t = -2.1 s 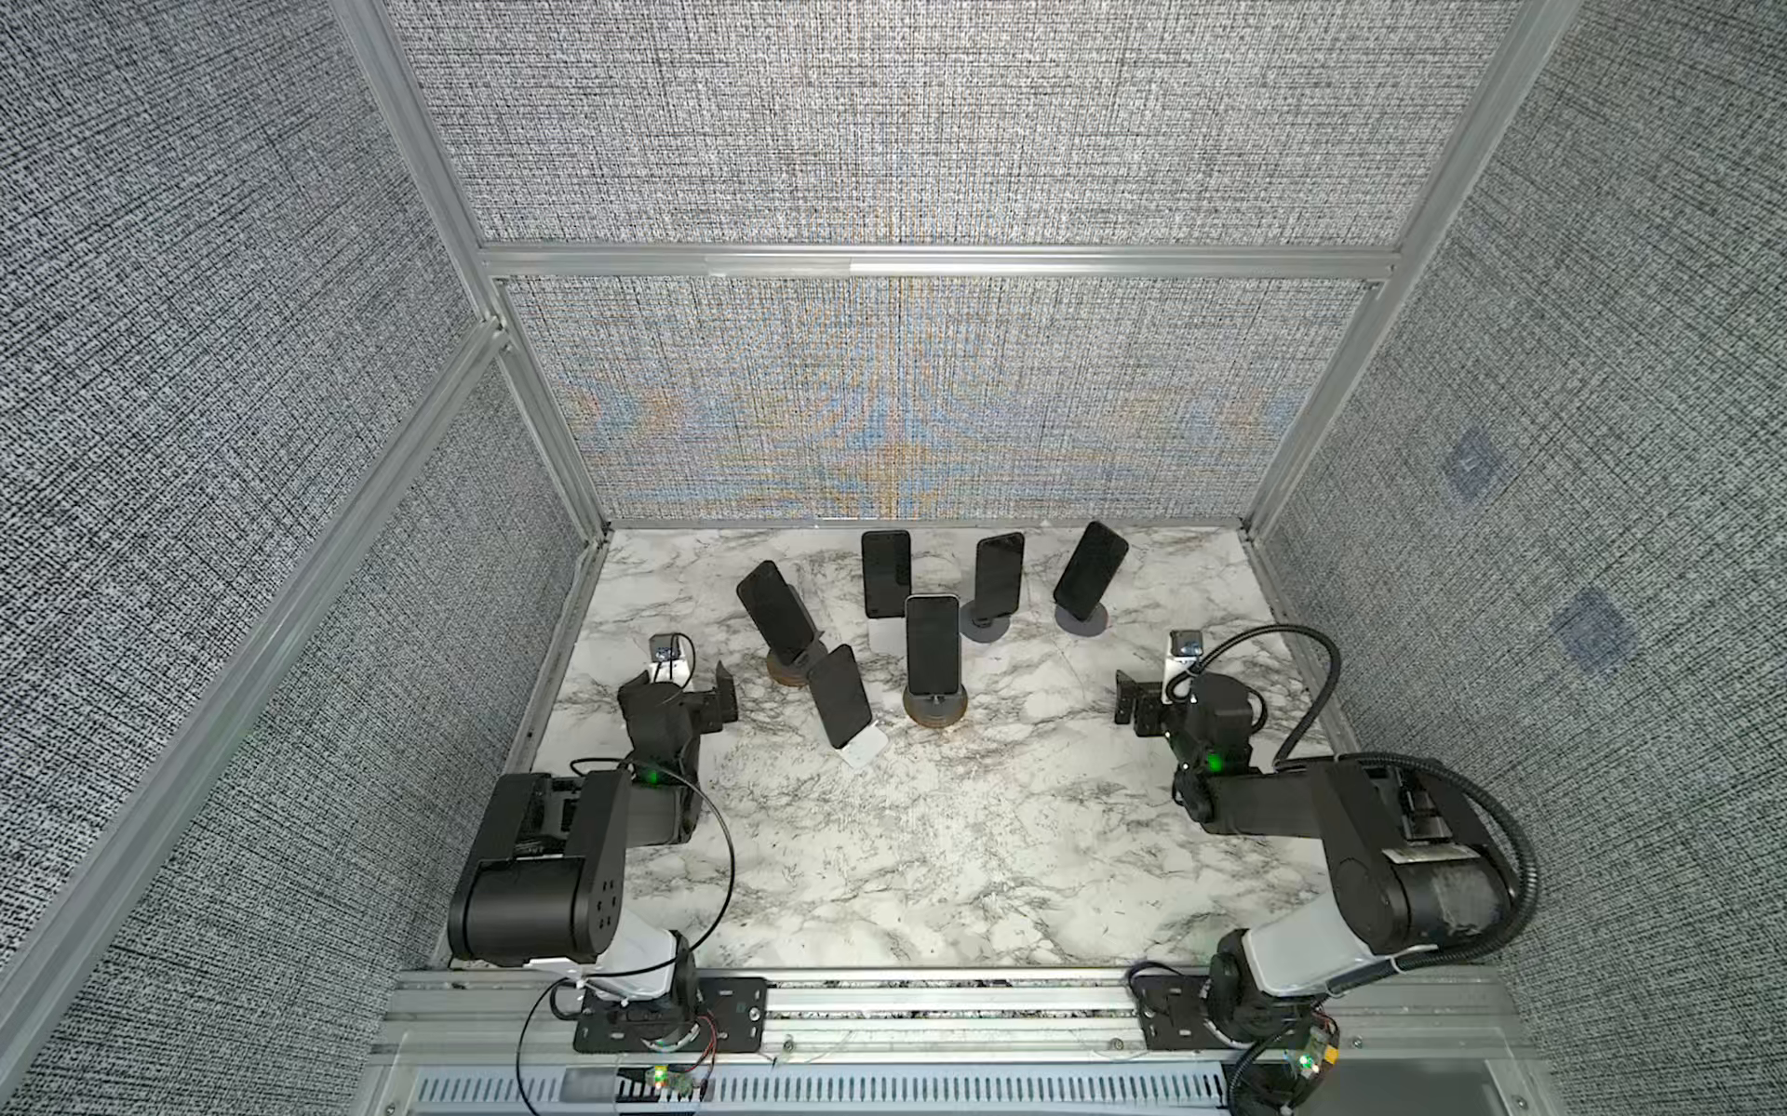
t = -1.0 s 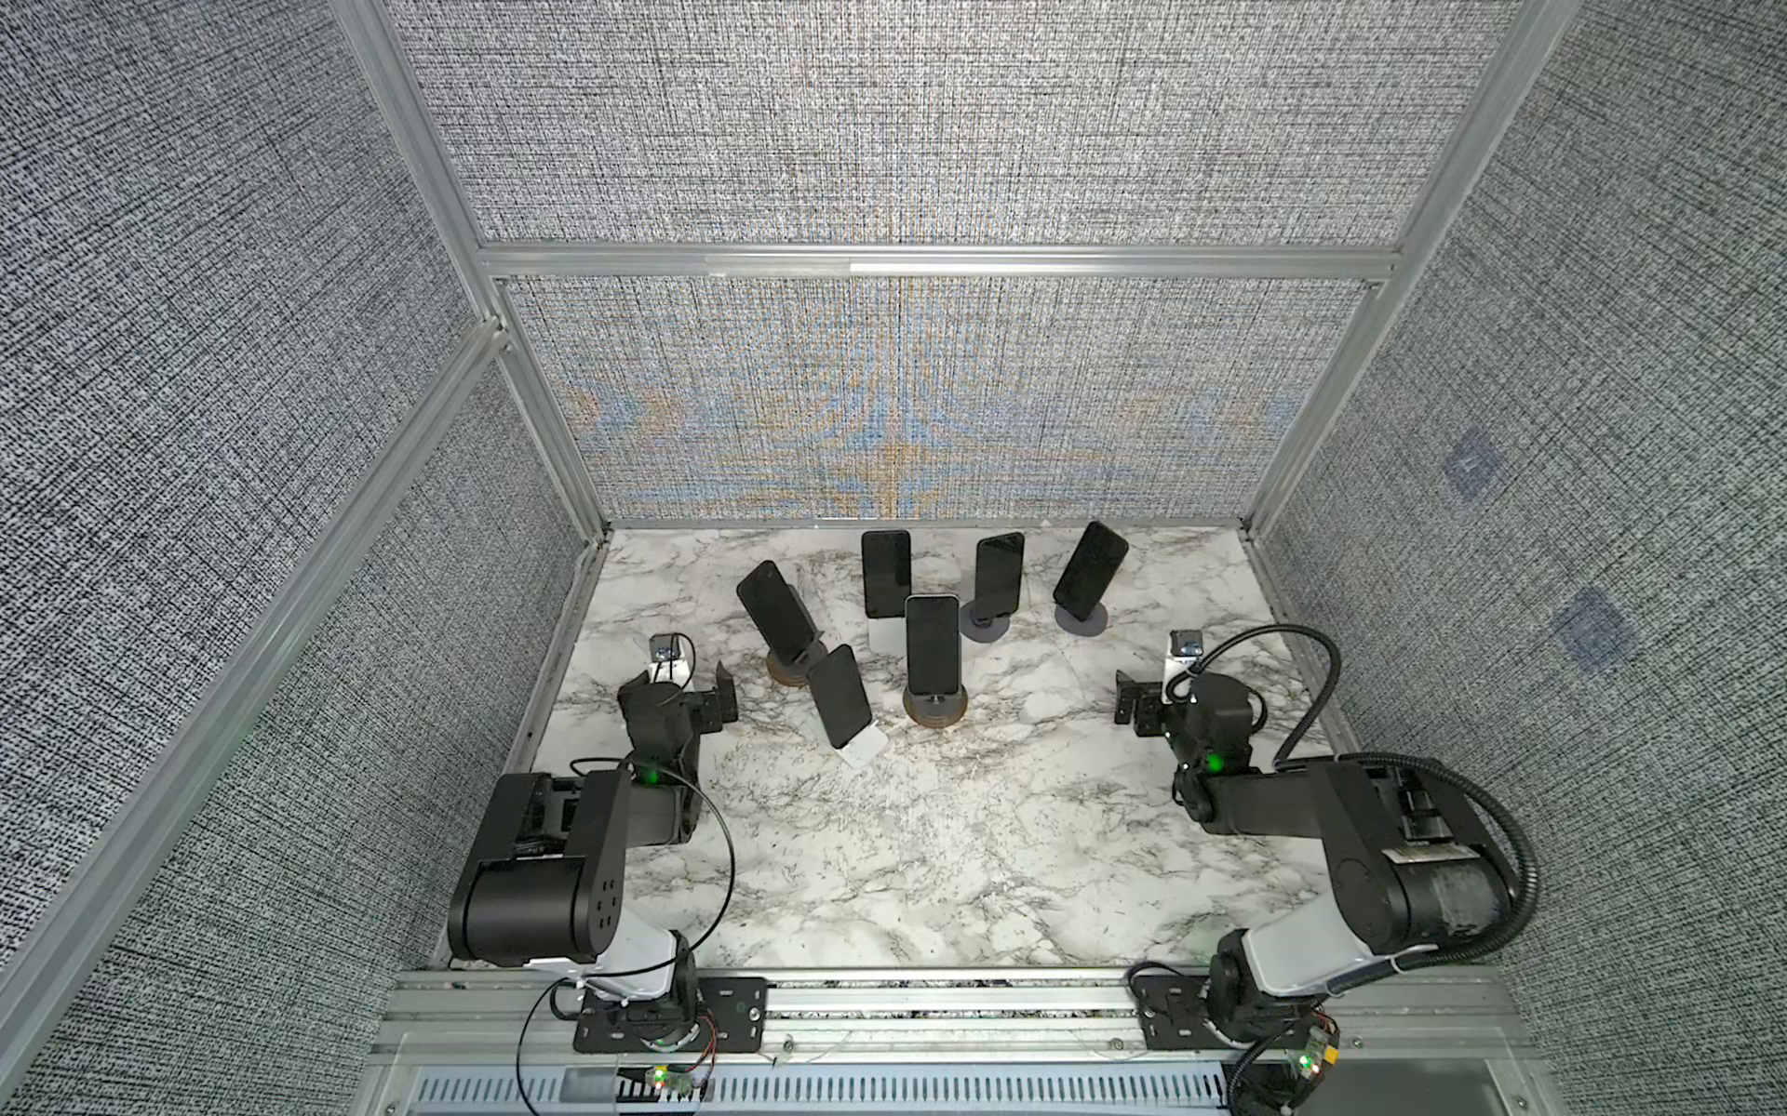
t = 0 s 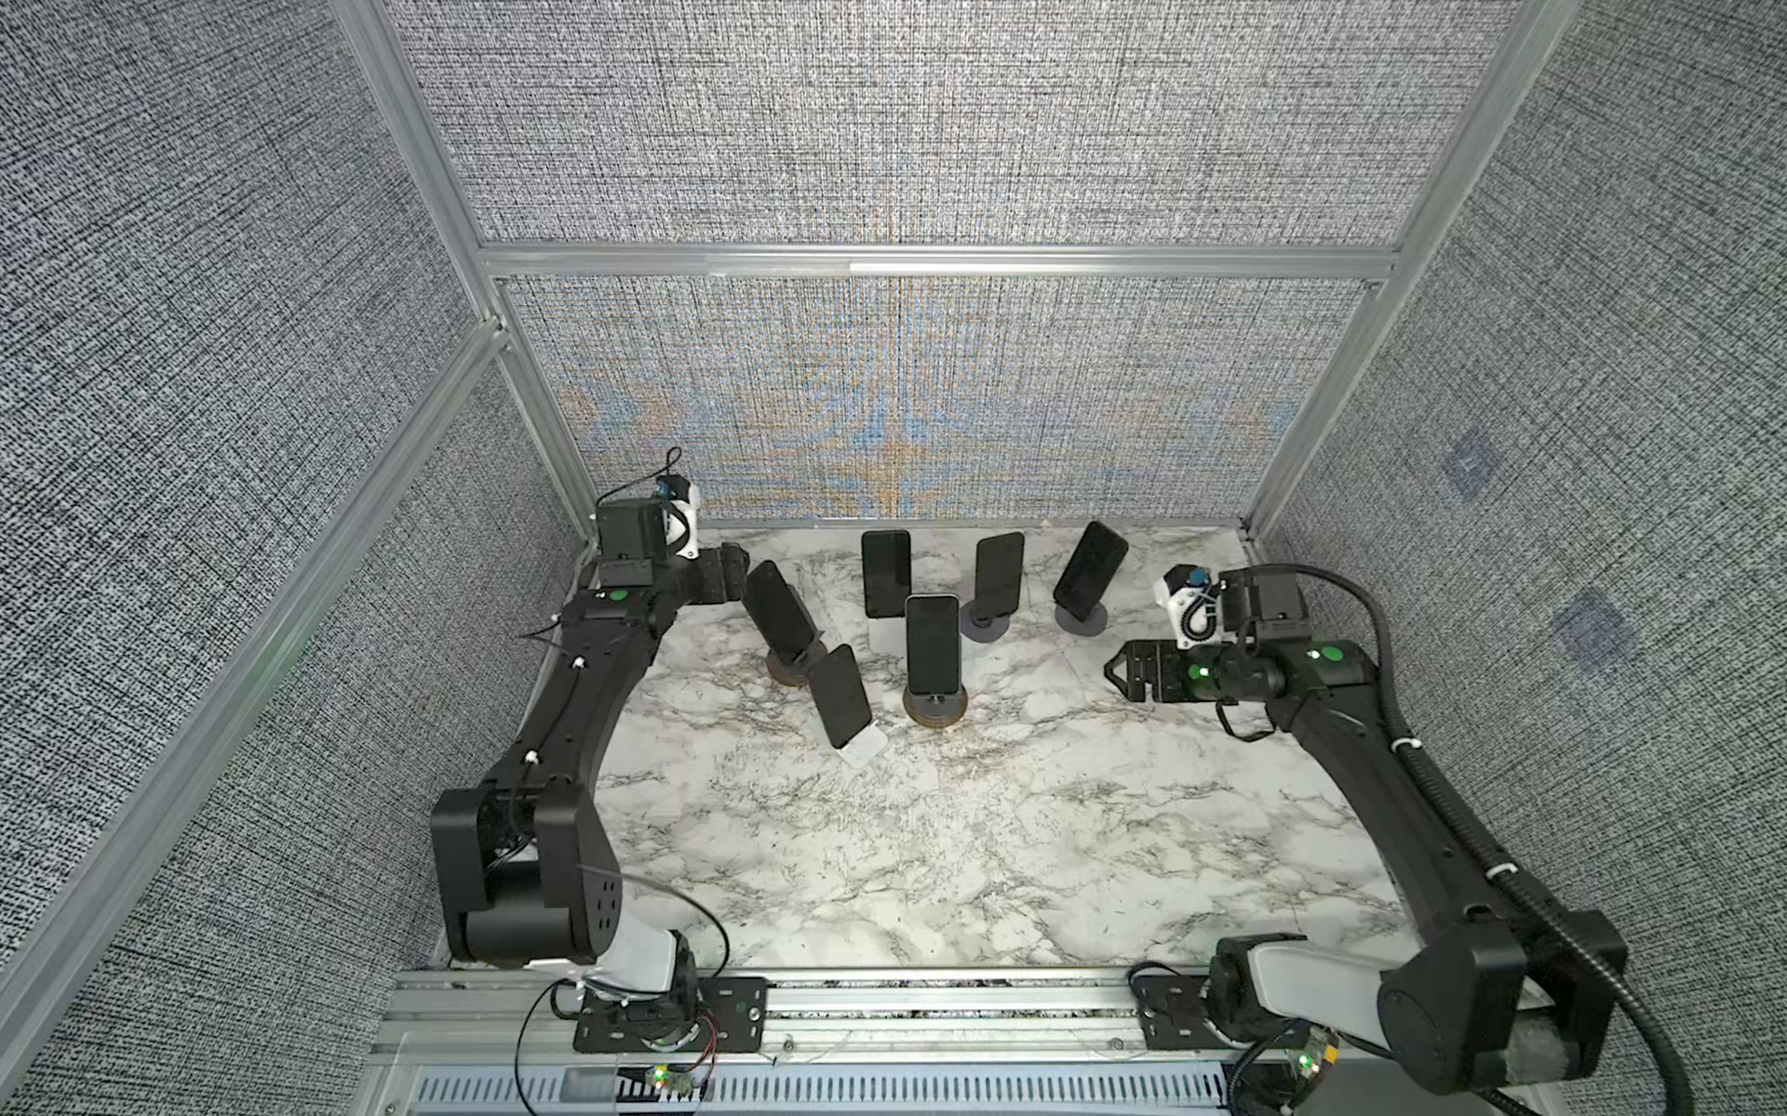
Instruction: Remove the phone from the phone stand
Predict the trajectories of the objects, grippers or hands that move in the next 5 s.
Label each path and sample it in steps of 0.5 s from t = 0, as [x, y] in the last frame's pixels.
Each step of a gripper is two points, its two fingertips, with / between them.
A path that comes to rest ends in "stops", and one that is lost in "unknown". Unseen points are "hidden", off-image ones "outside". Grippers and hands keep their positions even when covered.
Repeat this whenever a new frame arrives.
black smartphone: [776, 611] [782, 611] [779, 611] [817, 615] [864, 620] [913, 641] [938, 656] [949, 658] [961, 656] [1030, 682] [1054, 704]
robot's left gripper: [689, 561]/[745, 559] [740, 587]/[771, 586] [751, 588]/[760, 588] [750, 569]/[755, 569] [777, 561]/[781, 560] [907, 630]/[910, 629] [916, 631]/[920, 630] [919, 632]/[922, 631] [917, 628]/[930, 625] [852, 596]/[878, 593] [811, 650]/[845, 656]
robot's right gripper: [1107, 670]/[1167, 670] [1098, 691]/[1153, 690] [1091, 697]/[1149, 691] [1095, 699]/[1152, 688] [1064, 680]/[1116, 653] [970, 689]/[1019, 637] [920, 697]/[968, 647] [915, 683]/[952, 649] [919, 674]/[953, 648] [1011, 676]/[1052, 666] [1026, 707]/[1068, 705]

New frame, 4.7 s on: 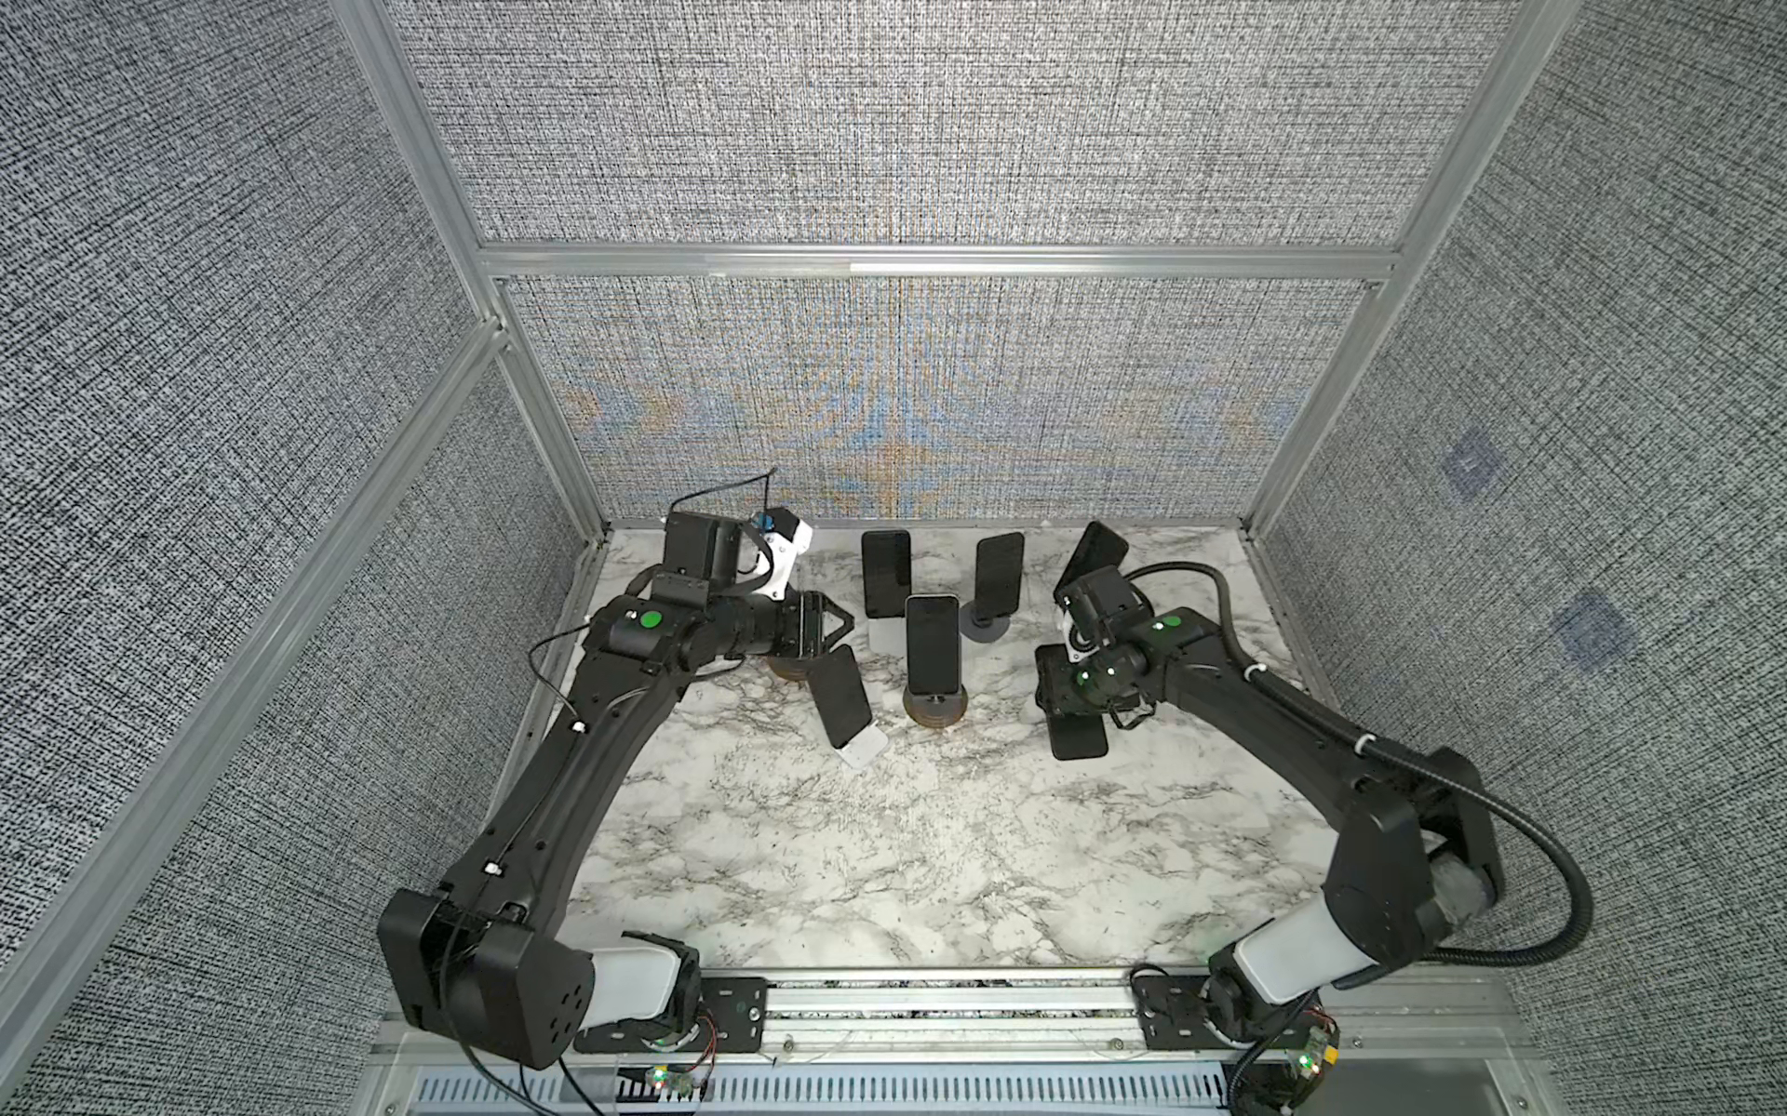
black smartphone: [1072, 700] [1041, 706] [1033, 706] stops
black smartphone: [840, 695] [840, 695] [840, 695] [840, 695] [840, 695] [840, 695] [840, 695] [840, 695] [840, 690] [840, 678] [876, 682]
robot's left gripper: [822, 621]/[853, 623] [807, 654]/[841, 661] [801, 662]/[838, 672] [795, 672]/[831, 683] [789, 672]/[835, 690] [785, 646]/[842, 671] [800, 656]/[850, 678] [816, 672]/[838, 681] [825, 676]/[830, 678] [821, 670]/[826, 672] [850, 660]/[854, 661]
robot's right gripper: [1040, 699]/[1083, 696] [1014, 705]/[1054, 704] [998, 702]/[1037, 703] [988, 699]/[1040, 700] [989, 691]/[1053, 692] [1039, 736]/[1108, 728] [1036, 743]/[1102, 735] [1035, 739]/[1097, 734] [1028, 740]/[1089, 735] [1029, 734]/[1089, 728] [1003, 710]/[1058, 686]

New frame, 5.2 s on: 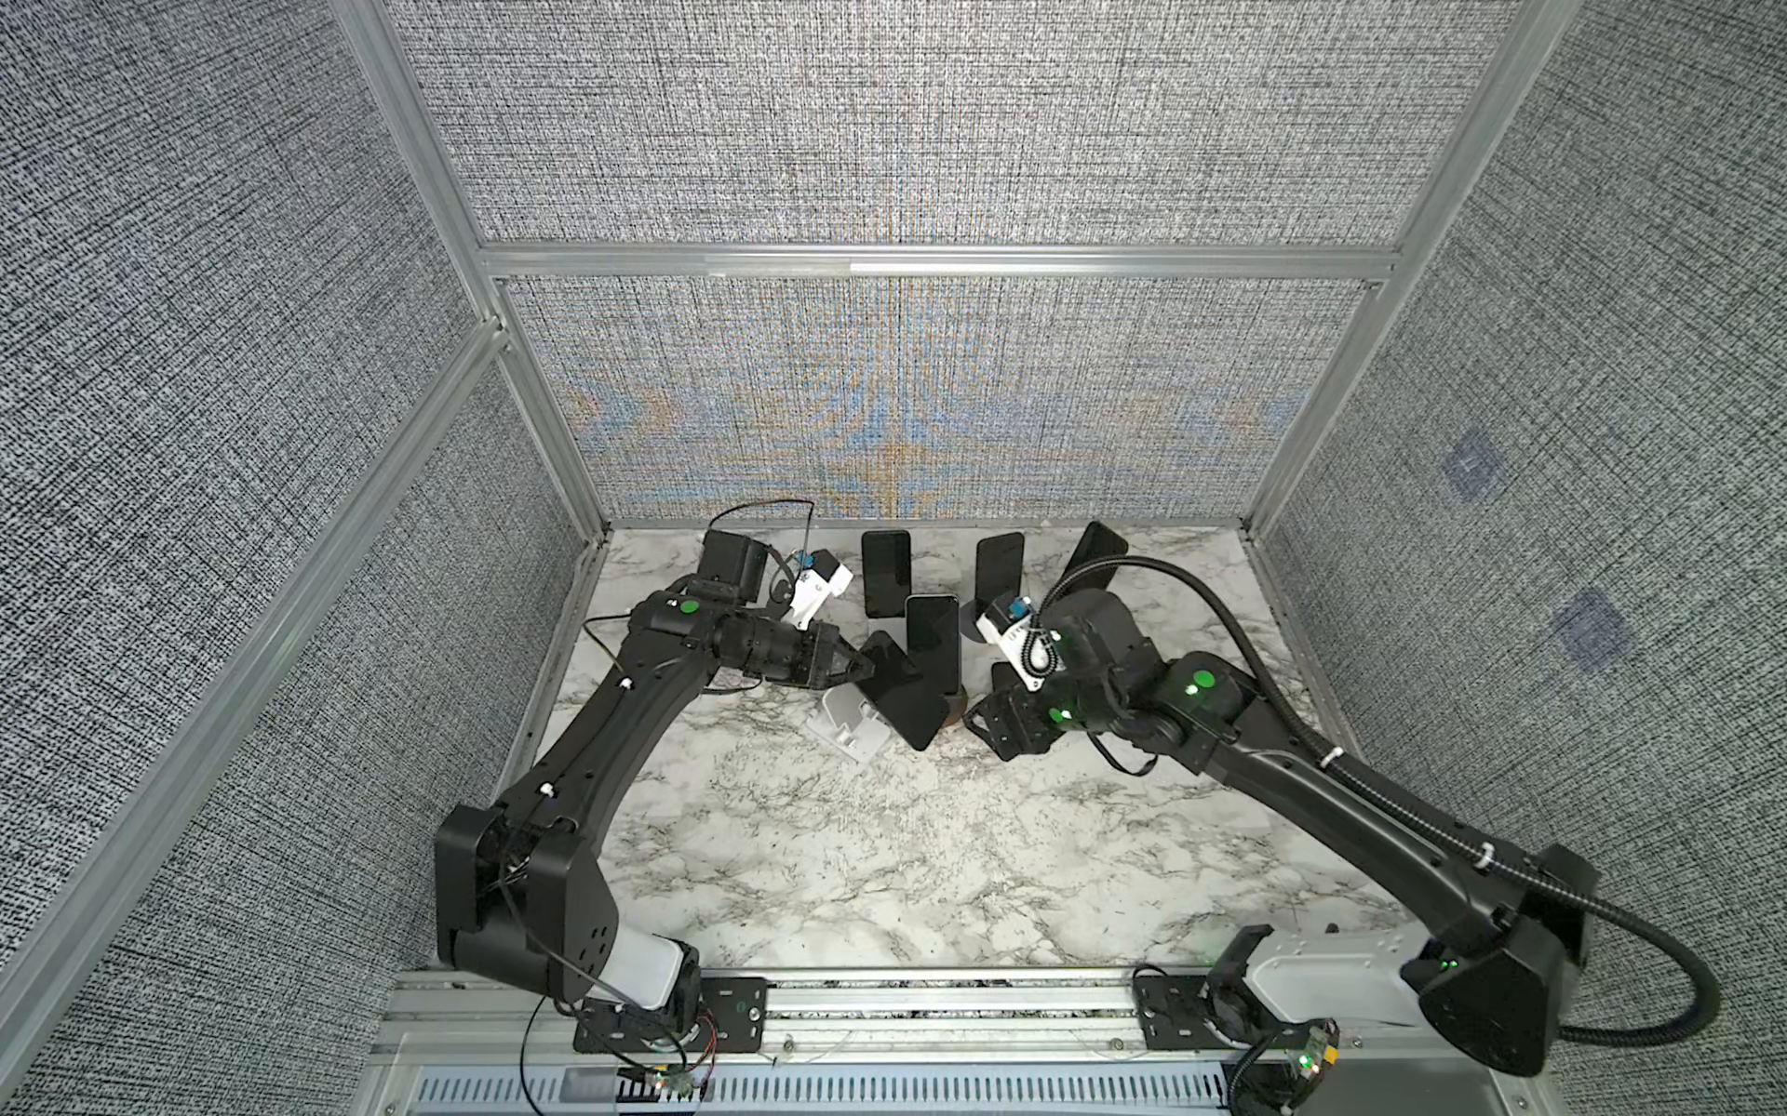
black smartphone: [899, 689] [916, 706] [916, 704] [916, 703] [1031, 703] [1075, 702] stops
robot's left gripper: [867, 670]/[871, 670] [881, 682]/[884, 682] [882, 682]/[885, 682] [878, 677]/[883, 677] [853, 659]/[874, 659] [839, 654]/[862, 655] stops
robot's right gripper: [967, 719]/[1020, 683] [911, 734]/[958, 679] [898, 738]/[935, 691] [895, 724]/[926, 688] [971, 712]/[1009, 685] [1080, 717]/[1124, 711] [1058, 711]/[1099, 706] [1054, 712]/[1095, 708] [1052, 714]/[1094, 711] [1049, 712]/[1096, 711] [1097, 721]/[1121, 722]

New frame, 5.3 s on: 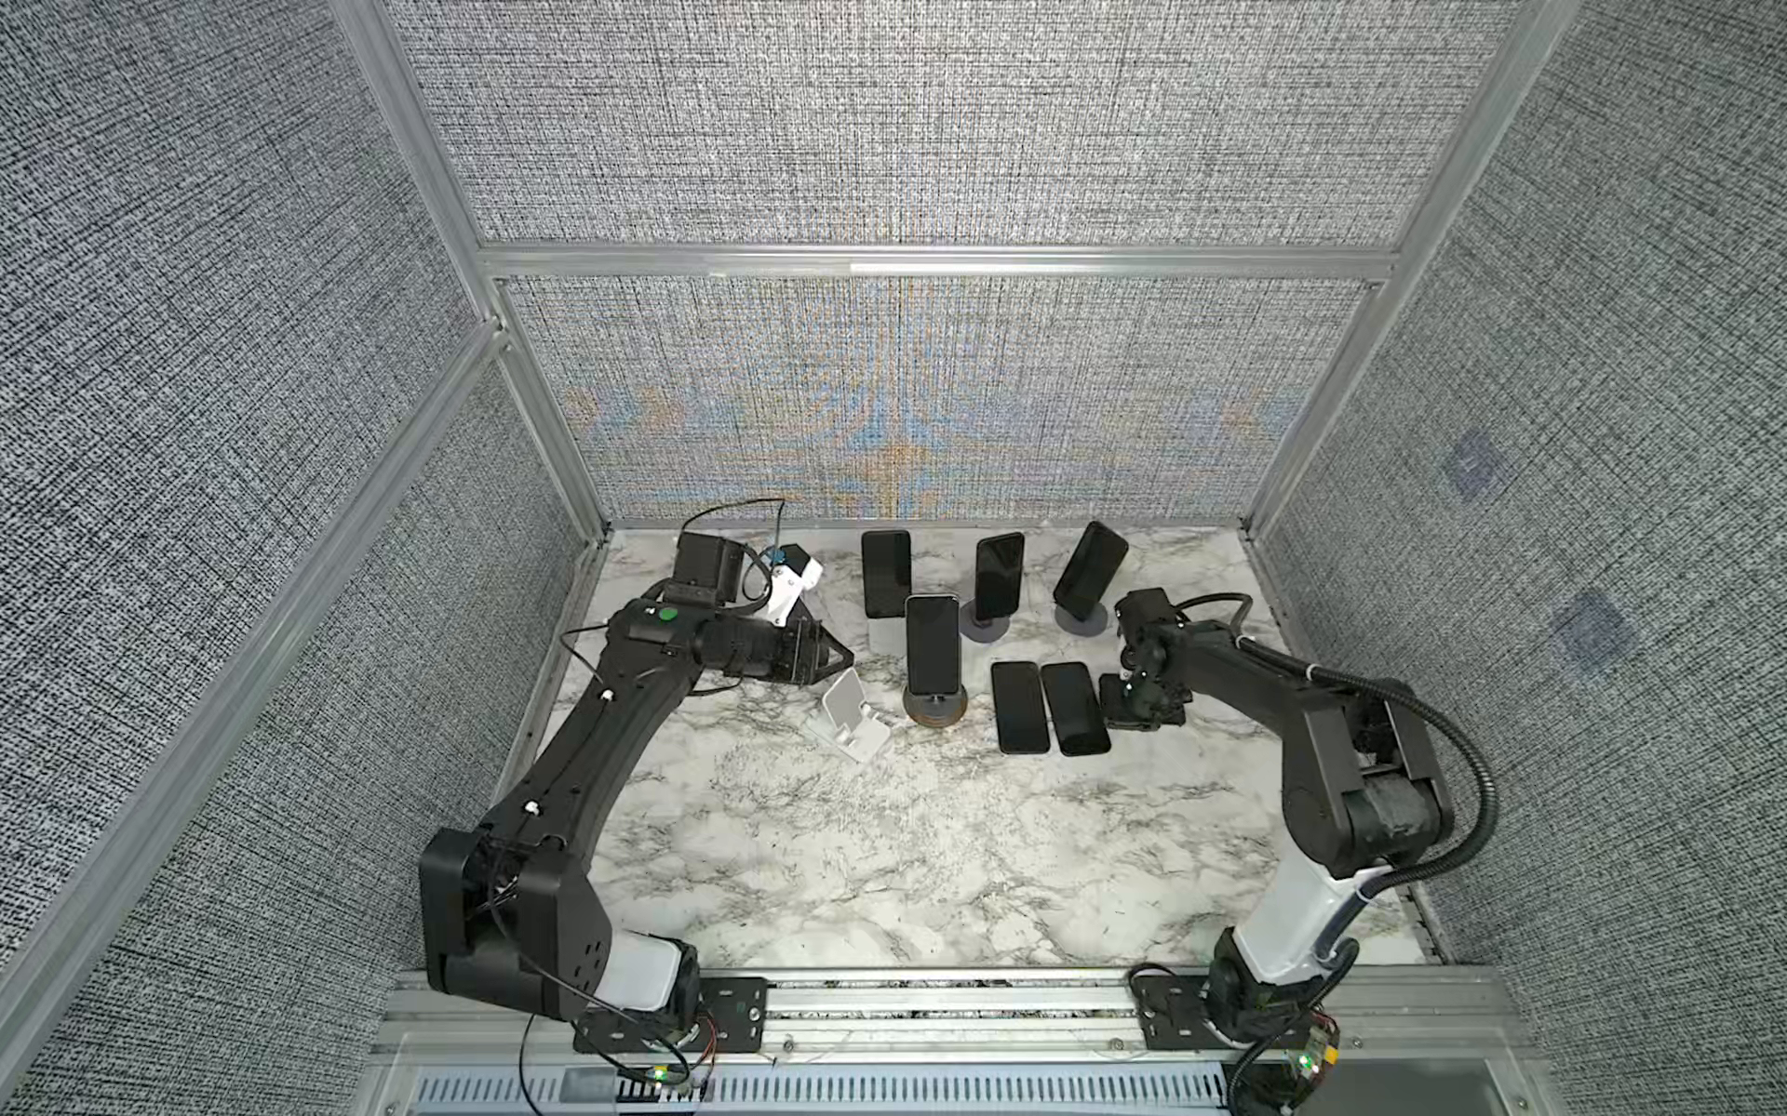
black smartphone: [885, 575] [885, 575] [885, 575] [885, 575] [885, 575] [885, 575] [885, 575] [887, 575] [890, 576] [876, 534] [847, 526]
robot's left gripper: [829, 658]/[851, 660] [828, 658]/[851, 660] [827, 660]/[850, 662] [819, 658]/[849, 662] [825, 562]/[871, 576] [853, 507]/[883, 524] [865, 527]/[887, 537] [876, 538]/[886, 544] [879, 547]/[881, 549] [866, 507]/[868, 508] [822, 479]/[825, 478]
robot's right gripper: [1120, 722]/[1125, 723] [1103, 719]/[1108, 719] [1094, 717]/[1105, 718] [1093, 701]/[1134, 702] [1079, 709]/[1121, 707] [1086, 738]/[1127, 731] [1092, 738]/[1135, 731] [1097, 738]/[1141, 732] [1099, 738]/[1145, 733] [1104, 727]/[1150, 722] [1085, 693]/[1130, 682]

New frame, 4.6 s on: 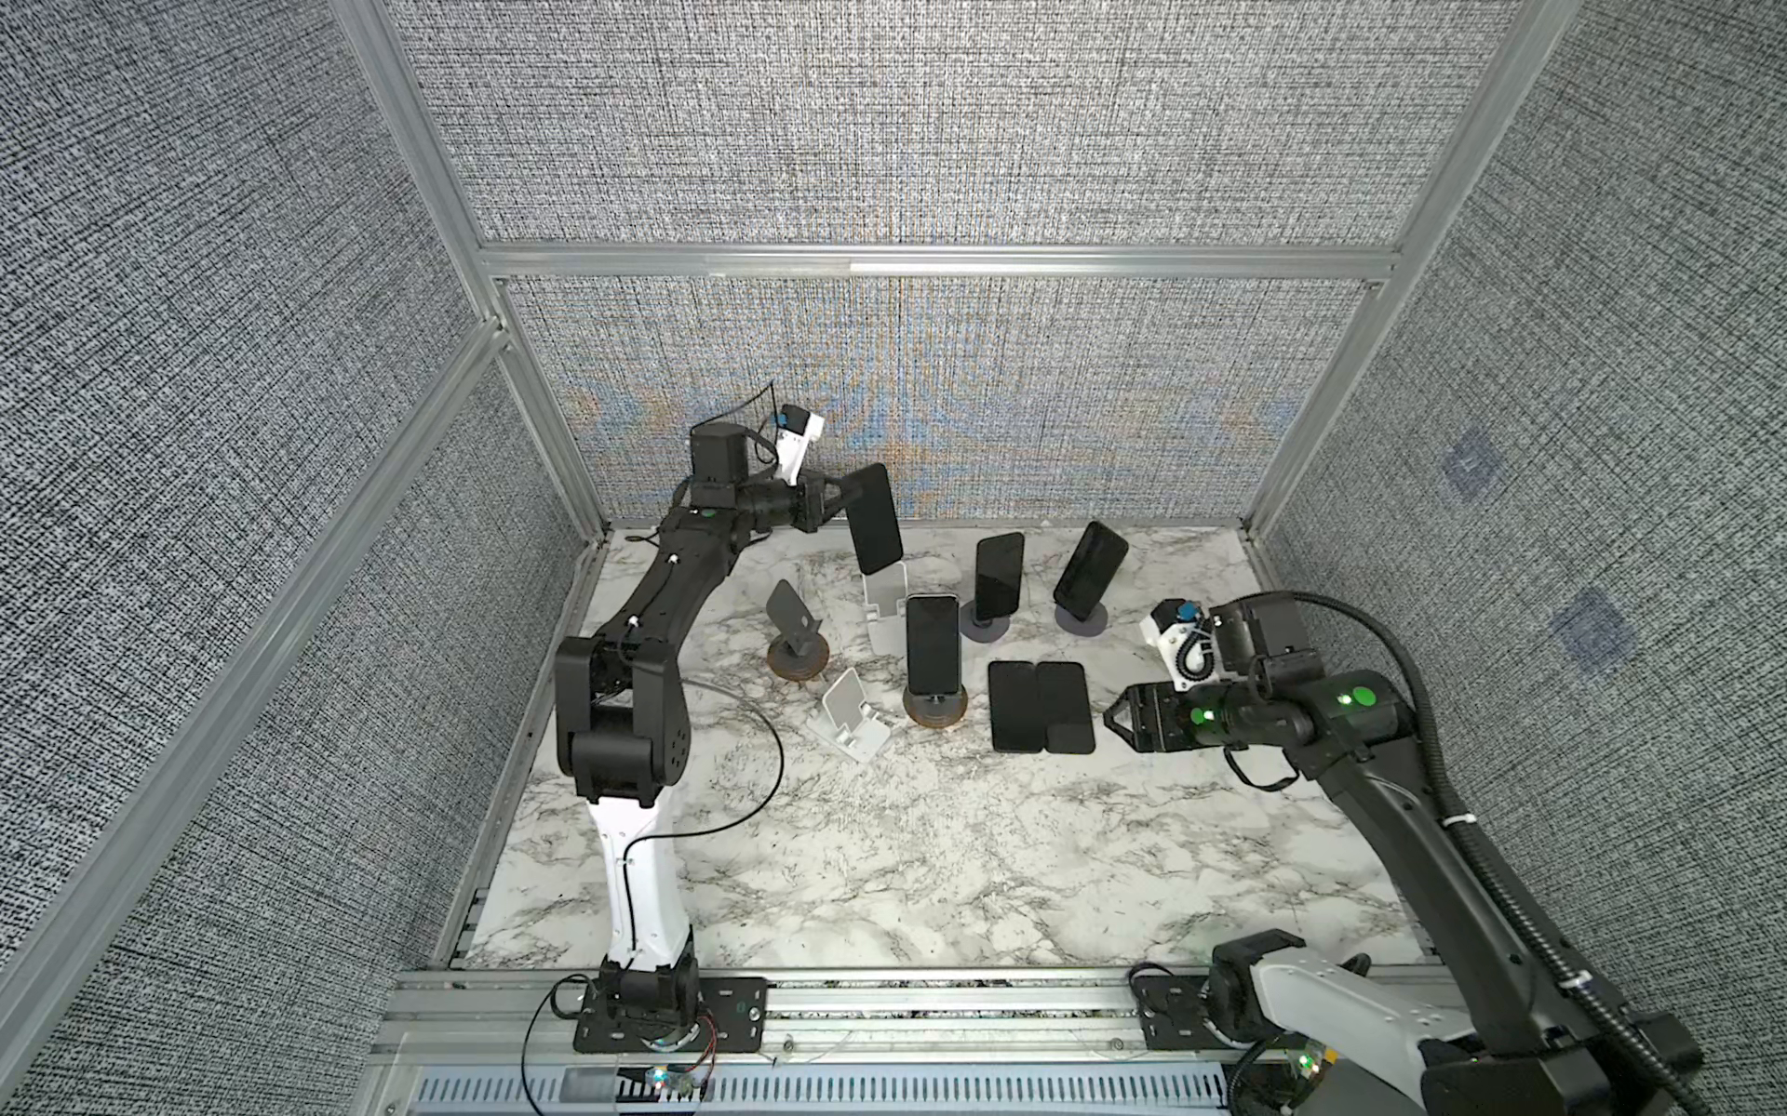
black smartphone: [871, 519] [840, 527] [888, 670] [904, 675] [915, 678] [929, 671] [1069, 692] [1128, 702] stops
robot's left gripper: [857, 488]/[859, 489] [817, 498]/[821, 498] [859, 638]/[863, 636] [878, 650]/[882, 648] [881, 645]/[884, 643] [879, 641]/[891, 632] [856, 597]/[888, 582] [829, 616]/[864, 607] stops
robot's right gripper: [1106, 719]/[1152, 714] [1072, 687]/[1117, 674] [966, 684]/[1014, 654] [898, 698]/[945, 666] [888, 702]/[929, 673] [896, 691]/[929, 670] [1047, 701]/[1088, 688] [1115, 712]/[1157, 707] [1105, 718]/[1146, 716] [1096, 720]/[1144, 719] [1115, 707]/[1163, 708]

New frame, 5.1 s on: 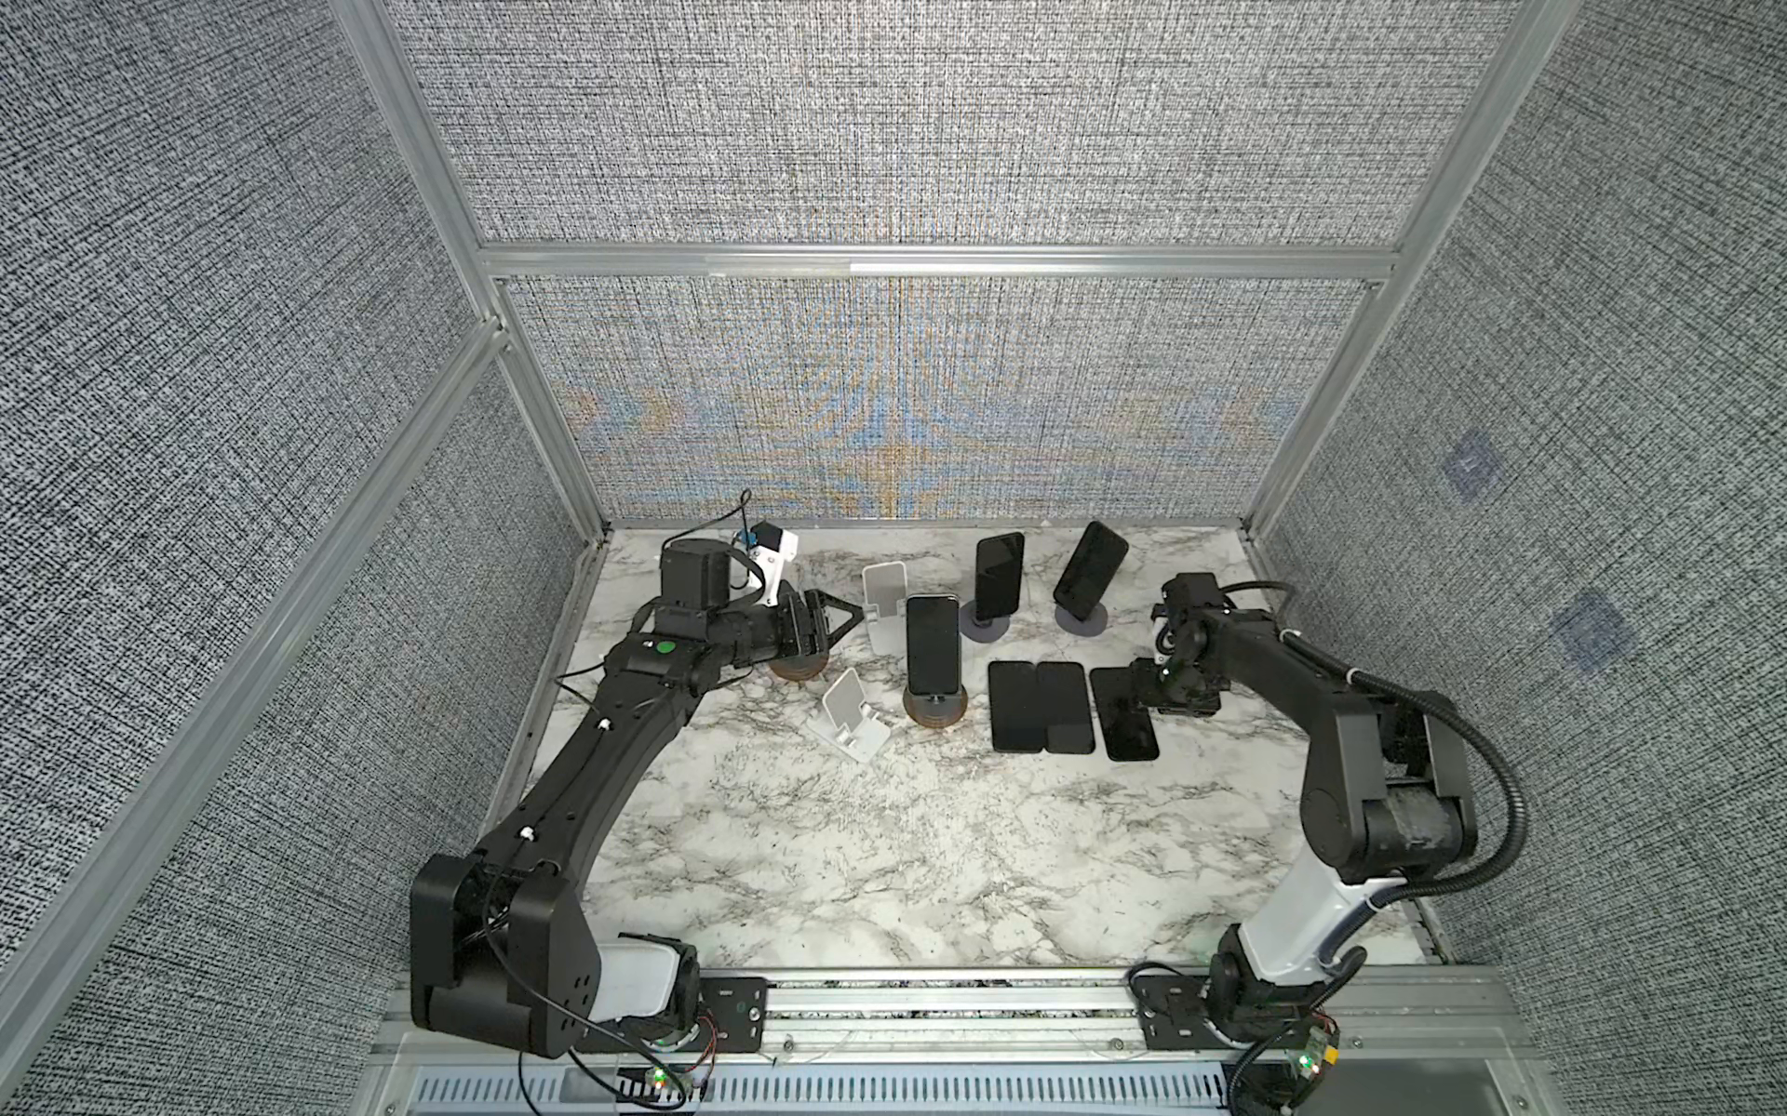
black smartphone: [933, 644] [933, 644] [933, 644] [933, 644] [934, 645] [939, 647] [945, 642] [949, 636] [969, 644] [977, 656] [982, 651]
robot's left gripper: [828, 622]/[860, 614] [828, 620]/[860, 614] [828, 620]/[862, 614] [872, 578]/[905, 582] [914, 603]/[937, 610] [928, 609]/[938, 612] [935, 609]/[939, 610] [932, 607]/[935, 608] [949, 614]/[952, 614] stops
robot's right gripper: [1133, 705]/[1173, 708] [1148, 717]/[1169, 718] [1156, 704]/[1189, 708] [1087, 707]/[1120, 714] [1091, 720]/[1124, 727] [1091, 721]/[1123, 728] [1091, 723]/[1124, 729] [1071, 725]/[1105, 725] [980, 681]/[1034, 655] [953, 668]/[1006, 645] [956, 658]/[997, 642]

